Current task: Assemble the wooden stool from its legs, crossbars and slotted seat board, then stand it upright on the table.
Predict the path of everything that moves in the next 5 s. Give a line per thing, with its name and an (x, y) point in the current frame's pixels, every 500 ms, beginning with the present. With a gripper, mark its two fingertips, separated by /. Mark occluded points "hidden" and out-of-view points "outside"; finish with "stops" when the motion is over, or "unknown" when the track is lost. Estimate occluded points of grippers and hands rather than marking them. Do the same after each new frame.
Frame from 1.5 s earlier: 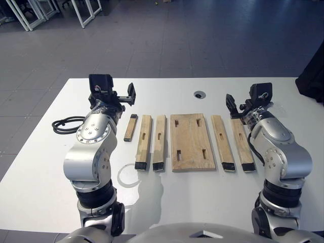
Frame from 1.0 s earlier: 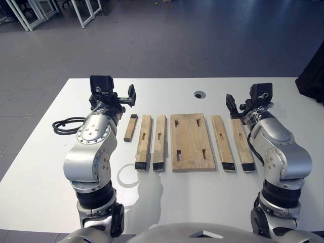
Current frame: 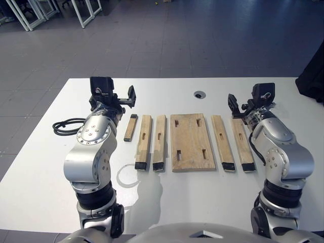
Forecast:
short wooden crossbar: hidden hidden (255, 135) (255, 135) (245, 121) (203, 71) (178, 83) (169, 93) (165, 96) (161, 94) (138, 120)
left gripper: (97, 86)/(132, 86) (95, 86)/(130, 86) (93, 87)/(129, 86) (93, 87)/(129, 87) (108, 81)/(137, 81) (164, 65)/(168, 62) (165, 82)/(170, 67) (170, 82)/(176, 69) (168, 83)/(173, 78) (161, 80)/(166, 76) (128, 101)/(136, 100)
right gripper: (229, 94)/(261, 89) (240, 117)/(268, 112) (252, 140)/(276, 136) (251, 144)/(268, 140) (245, 131)/(254, 129) (205, 85)/(215, 81) (181, 97)/(191, 92) (172, 107)/(181, 102) (168, 111)/(177, 106) (167, 112)/(179, 105) (186, 114)/(214, 110)

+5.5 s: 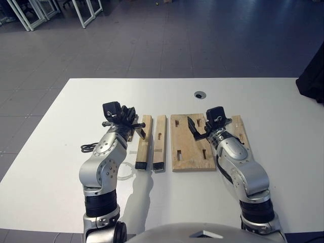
left gripper: (127, 107)/(134, 107) (124, 110)/(132, 109) (124, 110)/(132, 109) (126, 108)/(133, 108) (128, 110)/(134, 110) (129, 108)/(136, 107) (123, 89)/(133, 88) (117, 70)/(130, 69) (111, 57)/(129, 55) (105, 68)/(135, 66) (123, 130)/(152, 130)

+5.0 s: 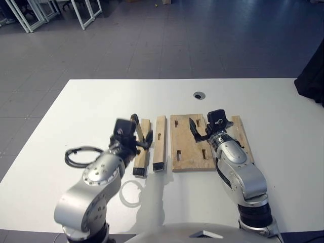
short wooden crossbar: (138, 130) (139, 130) (139, 109) (136, 55) (138, 16) (158, 39) (169, 42) (190, 37) (213, 32) (216, 46) (199, 83)
slotted wooden stool leg: (142, 147) (143, 148) (148, 127) (161, 74) (175, 36) (198, 54) (205, 63) (219, 59) (236, 52) (236, 62) (220, 92)
slotted wooden stool leg: (160, 143) (160, 143) (160, 143) (160, 143) (160, 143) (160, 143) (160, 143) (160, 143) (160, 143) (158, 143) (153, 143)
slotted wooden seat board: (191, 142) (191, 142) (191, 142) (191, 142) (191, 142) (191, 142) (191, 142) (191, 142) (191, 142) (187, 144) (181, 150)
left gripper: (123, 130)/(152, 130) (129, 159)/(146, 159) (140, 142)/(150, 141) (152, 103)/(160, 99) (163, 76)/(169, 70) (174, 96)/(181, 95) (153, 104)/(172, 95) (156, 117)/(174, 117) (168, 131)/(180, 146) (168, 134)/(174, 157) (161, 136)/(163, 160)
right gripper: (190, 118)/(217, 114) (190, 117)/(217, 113) (190, 106)/(213, 101) (190, 84)/(201, 75) (188, 68)/(190, 57) (178, 77)/(181, 70) (181, 79)/(183, 73) (197, 72)/(197, 66) (215, 63)/(214, 57) (218, 71)/(215, 68) (208, 101)/(203, 102)

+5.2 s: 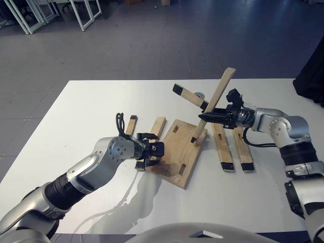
short wooden crossbar: (192, 98) (189, 103) (187, 107) (187, 106) (192, 109) (193, 110) (194, 111) (194, 112) (194, 112) (193, 112) (187, 111)
slotted wooden stool leg: (213, 104) (211, 109) (209, 113) (208, 112) (214, 116) (214, 119) (214, 122) (214, 125) (214, 125) (213, 123) (209, 117)
slotted wooden stool leg: (151, 143) (151, 143) (151, 143) (151, 143) (150, 143) (148, 142) (146, 140) (144, 139) stops
left gripper: (158, 137)/(159, 161) (158, 138)/(159, 161) (157, 138)/(159, 161) (157, 138)/(159, 161) (156, 137)/(158, 160) (151, 131)/(156, 153) (146, 126)/(153, 145) (141, 122)/(151, 140) (139, 126)/(147, 143) (139, 130)/(146, 148) (143, 138)/(151, 158)
right gripper: (204, 112)/(198, 116) (202, 116)/(197, 122) (201, 119)/(195, 126) (203, 118)/(198, 127) (221, 119)/(217, 132) (234, 96)/(241, 107) (247, 74)/(266, 82) (253, 65)/(277, 71) (233, 109)/(239, 117) (219, 143)/(212, 153) (226, 140)/(233, 144)

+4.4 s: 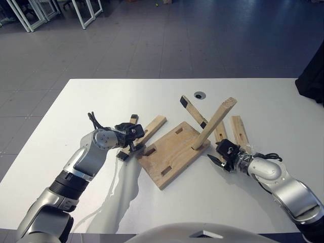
short wooden crossbar: (194, 112) (189, 111) (183, 110) (179, 110) stops
slotted wooden stool leg: (214, 125) (210, 118) (205, 112) (203, 108) (203, 108) (203, 108) (203, 107) stops
slotted wooden seat board: (173, 154) (177, 155) (181, 157) (183, 157) (183, 157) (183, 157) (186, 157) (189, 157) stops
slotted wooden stool leg: (243, 143) (243, 143) (243, 143) (243, 143) (241, 144) (240, 134) (245, 80) (220, 36) (156, 69) (145, 90) (137, 89)
left gripper: (138, 129)/(145, 146) (142, 136)/(150, 156) (147, 144)/(155, 166) (154, 150)/(163, 174) (158, 151)/(167, 176) (155, 150)/(164, 174) (158, 136)/(165, 154) (165, 98)/(169, 108) (167, 85)/(161, 92) (163, 83)/(155, 87) (151, 79)/(144, 80)
right gripper: (218, 144)/(208, 154) (224, 140)/(229, 145) (231, 137)/(250, 136) (233, 145)/(257, 141) (235, 154)/(254, 149) (238, 146)/(253, 143) (240, 100)/(257, 97) (221, 69)/(239, 64) (178, 106)/(188, 96) (175, 125)/(182, 112) (185, 124)/(187, 107)

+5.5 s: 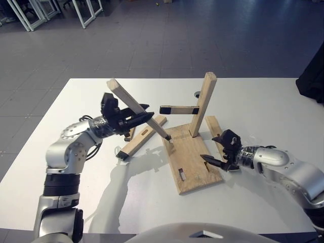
short wooden crossbar: (180, 110) (178, 110) (175, 112) (174, 114) (175, 116) (177, 118) (180, 117) (183, 116) (187, 116) (190, 115) (190, 115)
slotted wooden stool leg: (202, 105) (200, 105) (198, 106) (197, 108) (198, 109) (199, 110) (202, 110) (206, 110) (210, 110) (214, 110) (214, 110)
slotted wooden stool leg: (139, 110) (146, 116) (148, 117) (149, 116) (151, 117) (153, 117) (155, 116) (159, 114) (162, 112) (166, 110) (166, 110)
left gripper: (149, 105)/(154, 113) (156, 112)/(159, 121) (157, 114)/(161, 123) (158, 114)/(162, 123) (160, 115)/(163, 123) (162, 115)/(165, 124) (165, 114)/(167, 123) (167, 116)/(170, 125) (169, 119)/(172, 130) (171, 121)/(174, 134) (139, 110)/(142, 124)
right gripper: (200, 155)/(212, 139) (194, 166)/(204, 147) (192, 168)/(201, 149) (187, 149)/(196, 135) (177, 115)/(185, 110) (175, 108)/(182, 104) (196, 114)/(202, 111) (205, 132)/(210, 128) (198, 155)/(202, 149) (190, 177)/(193, 170) (188, 174)/(192, 168)

